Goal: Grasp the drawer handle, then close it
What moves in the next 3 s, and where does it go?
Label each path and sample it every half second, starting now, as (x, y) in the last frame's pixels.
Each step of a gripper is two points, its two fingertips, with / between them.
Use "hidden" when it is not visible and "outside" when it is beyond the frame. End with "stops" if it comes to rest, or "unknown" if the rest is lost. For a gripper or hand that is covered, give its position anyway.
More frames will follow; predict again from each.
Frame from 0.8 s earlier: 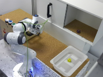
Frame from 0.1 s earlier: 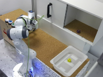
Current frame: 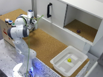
gripper: (31, 28)/(31, 28) (31, 29)/(31, 28) (33, 28)/(32, 28) (34, 28)/(34, 28) (36, 29)/(32, 27) stops

